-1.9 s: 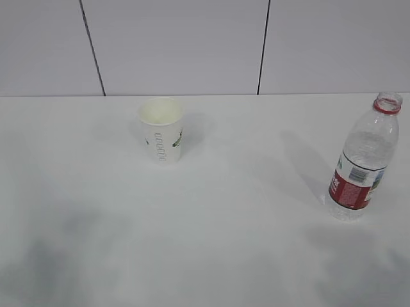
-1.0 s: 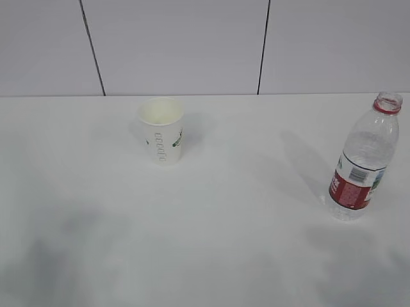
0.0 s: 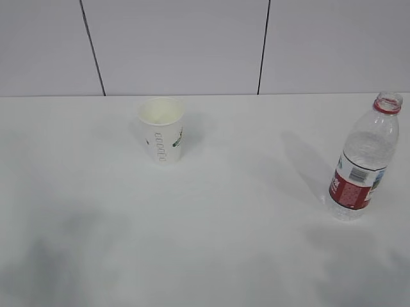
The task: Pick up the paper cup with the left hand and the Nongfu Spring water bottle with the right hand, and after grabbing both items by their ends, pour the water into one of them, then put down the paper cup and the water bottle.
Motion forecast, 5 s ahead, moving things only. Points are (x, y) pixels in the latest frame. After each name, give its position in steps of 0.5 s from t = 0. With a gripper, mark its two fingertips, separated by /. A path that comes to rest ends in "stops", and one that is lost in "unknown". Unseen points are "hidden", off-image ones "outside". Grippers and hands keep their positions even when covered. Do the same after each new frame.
robot's left gripper: outside outside outside outside outside outside outside outside outside outside (8, 154)/(40, 159)
robot's right gripper: outside outside outside outside outside outside outside outside outside (369, 177)/(402, 167) (362, 206)/(390, 196)

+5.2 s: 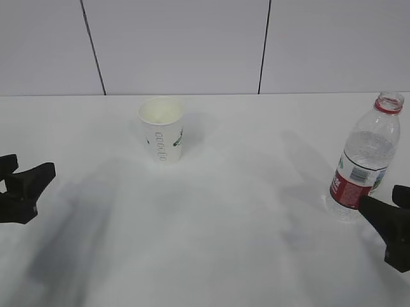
robot's left gripper: (17, 162)/(48, 169) (55, 178)/(81, 191) (65, 187)/(90, 201) (73, 185)/(97, 199) (77, 185)/(100, 199) (77, 185)/(101, 200) (80, 187)/(103, 202) stops
robot's right gripper: (364, 204)/(391, 195) (367, 202)/(395, 193) (369, 200)/(397, 192) (371, 199)/(400, 189) (369, 206)/outside (355, 212)/(395, 202) (356, 215)/(396, 204) (351, 211)/(390, 198) (349, 209)/(388, 198) (342, 186)/(380, 176) (333, 175)/(369, 167)

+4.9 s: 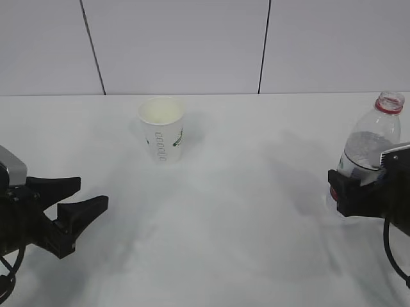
clear water bottle with red label: (364, 160) (366, 160) (365, 164) (370, 150) (372, 142) (369, 144) (367, 146) stops
robot's left gripper: (80, 187)/(103, 202) (80, 187)/(103, 202) (80, 187)/(103, 202) (81, 187)/(103, 202) (76, 187)/(100, 201) (83, 173)/(113, 188) (106, 157)/(134, 173) (120, 160)/(146, 174) (127, 151)/(151, 166) (135, 152)/(159, 166) (141, 152)/(165, 165)
robot's right gripper: (334, 178)/(370, 169) (334, 173)/(363, 167) (333, 178)/(360, 172) (332, 173)/(359, 163) (335, 160)/(363, 150) (331, 163)/(358, 152) (331, 166)/(358, 155) stops

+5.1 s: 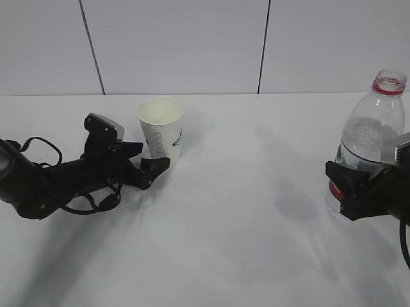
white paper cup: (162, 130) (162, 130) (162, 130) (162, 129) (161, 127) (161, 128) (159, 132) (149, 130) (137, 125) (122, 126) (115, 131)
clear water bottle with red label: (366, 148) (366, 148) (366, 148) (367, 147) (368, 146) (368, 146) (368, 146) (367, 146) (365, 146) (363, 146) (369, 139)
robot's left gripper: (142, 150)/(166, 163) (148, 142)/(172, 155) (154, 145)/(177, 158) (157, 137)/(180, 149) (158, 133)/(180, 144) (159, 134)/(179, 143) (159, 138)/(178, 148) (148, 139)/(168, 149) (138, 134)/(159, 146) (126, 136)/(148, 149) (124, 141)/(146, 159)
robot's right gripper: (331, 167)/(357, 157) (331, 167)/(357, 157) (331, 167)/(357, 157) (331, 167)/(357, 157) (333, 167)/(358, 157) (333, 167)/(358, 157) (333, 166)/(359, 157) (333, 166)/(359, 157) (330, 166)/(354, 156) (325, 168)/(350, 158) (331, 159)/(356, 148)

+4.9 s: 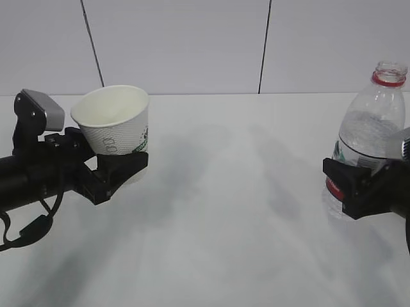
white paper cup: (114, 132) (117, 128) (124, 135) (153, 158) (186, 178) (236, 193) (267, 207) (270, 198) (267, 191) (259, 161) (256, 127)
clear water bottle with red label: (365, 144) (381, 125) (384, 120) (381, 122) (380, 123) (378, 123) (376, 116) (370, 89) (370, 48) (382, 16) (379, 2)
robot's left gripper: (122, 142)/(144, 158) (131, 138)/(150, 160) (141, 146)/(155, 175) (174, 170)/(185, 206) (198, 186)/(212, 225) (242, 201)/(258, 245) (269, 215)/(284, 267) (267, 204)/(284, 251) (266, 199)/(284, 245) (256, 166)/(277, 210) (244, 147)/(268, 186)
robot's right gripper: (328, 165)/(353, 154) (342, 143)/(369, 130) (343, 144)/(370, 128) (338, 150)/(364, 132) (337, 151)/(363, 133) (336, 153)/(361, 134) (333, 151)/(358, 131) (327, 123)/(350, 97) (329, 84)/(352, 52) (342, 59)/(367, 22) (334, 38)/outside

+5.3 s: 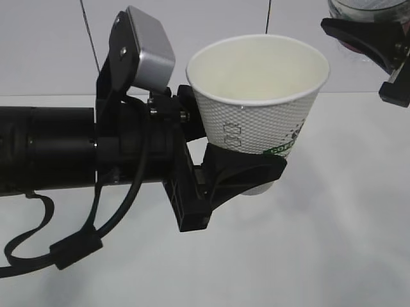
white paper cup: (257, 107) (259, 107) (265, 107) (266, 107) (267, 108) (268, 112) (270, 122) (270, 133) (270, 136) (250, 155) (238, 153)
clear water bottle with red label: (372, 0) hidden hidden hidden hidden hidden hidden (362, 0) (351, 8) (347, 14) (343, 20)
robot's left gripper: (253, 127)/(278, 165) (254, 126)/(279, 164) (262, 127)/(286, 169) (264, 127)/(289, 169) (265, 129)/(289, 171) (266, 133)/(290, 175) (265, 134)/(289, 176) (264, 150)/(286, 189) (263, 153)/(285, 193) (254, 175)/(275, 216) (224, 165)/(241, 198)
robot's right gripper: (330, 23)/outside (330, 2)/outside outside outside outside outside outside (336, 3)/outside (328, 42)/outside (324, 53)/(337, 7) (322, 56)/(335, 10)

